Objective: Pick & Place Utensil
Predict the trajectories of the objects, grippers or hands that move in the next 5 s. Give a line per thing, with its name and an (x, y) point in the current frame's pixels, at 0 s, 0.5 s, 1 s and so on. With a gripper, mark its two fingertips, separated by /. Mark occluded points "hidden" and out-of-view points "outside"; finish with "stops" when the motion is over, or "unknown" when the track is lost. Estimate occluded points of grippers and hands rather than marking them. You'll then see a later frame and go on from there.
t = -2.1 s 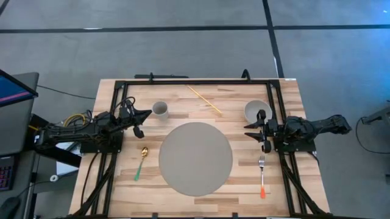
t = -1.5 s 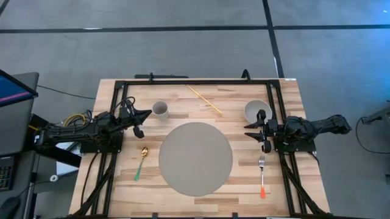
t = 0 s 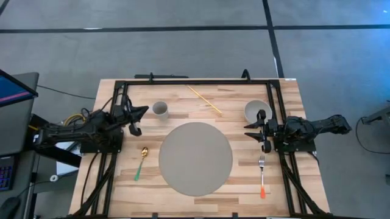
robot's left gripper: (149, 107)/(149, 107) (160, 99)/(162, 105) (162, 101)/(164, 107) (162, 102)/(164, 107) (162, 102)/(164, 107) (162, 102)/(164, 107) (162, 101)/(163, 106) (163, 96)/(165, 100) (166, 104)/(168, 109) stops
robot's right gripper: (244, 133)/(244, 128) (245, 133)/(244, 128) (245, 133)/(244, 128) (245, 133)/(244, 128) (244, 133)/(244, 127) (247, 130)/(246, 124) (255, 123)/(256, 116) (249, 116)/(251, 109) (244, 118)/(246, 111) (238, 119)/(240, 111) (231, 117)/(235, 110)

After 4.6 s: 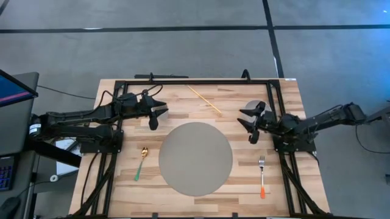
grey bowl: (258, 113) (258, 113) (258, 113) (257, 113) (251, 114) (222, 137) (209, 150) (205, 157) (201, 164) (203, 165) (205, 165)
robot's right gripper: (237, 119)/(239, 111) (235, 115)/(239, 108) (243, 117)/(250, 113) (242, 121)/(248, 117) (242, 120)/(243, 120) (220, 138)/(220, 138) (218, 175)/(217, 175) (214, 174)/(212, 173) (214, 174)/(212, 172) (218, 173)/(216, 170) (229, 161)/(230, 159)

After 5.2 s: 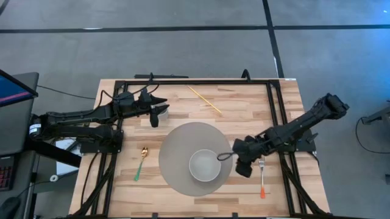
fork with orange handle: (262, 176) (262, 176) (262, 176) (262, 176) (261, 176) (260, 175) (257, 173) (245, 162) (226, 156) (222, 171) (219, 172)
robot's right gripper: (237, 163)/(238, 161) (251, 163)/(252, 162) (259, 178)/(261, 177) (264, 176)/(267, 175) (262, 175)/(264, 175) (259, 176)/(262, 176) (259, 174)/(259, 174) (250, 165)/(250, 165) (224, 158)/(224, 158) (222, 175)/(223, 175) (217, 172)/(218, 172)

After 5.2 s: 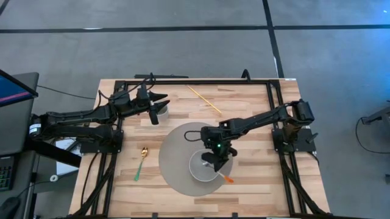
robot's left gripper: (168, 95)/(170, 100) (168, 95)/(170, 100) (168, 95)/(170, 100) (168, 95)/(170, 100) (168, 95)/(170, 100) (168, 94)/(169, 99) (170, 100)/(171, 106) (170, 110)/(171, 116) (162, 129)/(164, 134) (146, 157)/(148, 160) (136, 166)/(140, 168)
robot's right gripper: (216, 172)/(217, 171) (215, 170)/(215, 169) (212, 172)/(212, 171) (210, 171)/(212, 170) (201, 164)/(203, 164) (211, 135)/(212, 133) (226, 110)/(227, 108) (226, 111)/(227, 108) (222, 114)/(222, 112) (214, 114)/(214, 111) (217, 110)/(217, 108)

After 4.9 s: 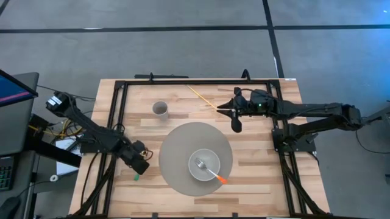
gold spoon with green handle: (141, 163) (141, 163) (141, 163) (157, 162) (172, 161) (188, 160) (192, 162) (195, 165) (197, 166) stops
robot's left gripper: (137, 165)/(141, 168) (137, 166)/(141, 169) (141, 164)/(143, 166) (145, 161)/(146, 162) (172, 153)/(172, 153) (186, 162)/(186, 162) (191, 172)/(191, 172) (192, 164)/(194, 164) (194, 160)/(196, 161) (185, 125)/(186, 127) (166, 110)/(169, 116)

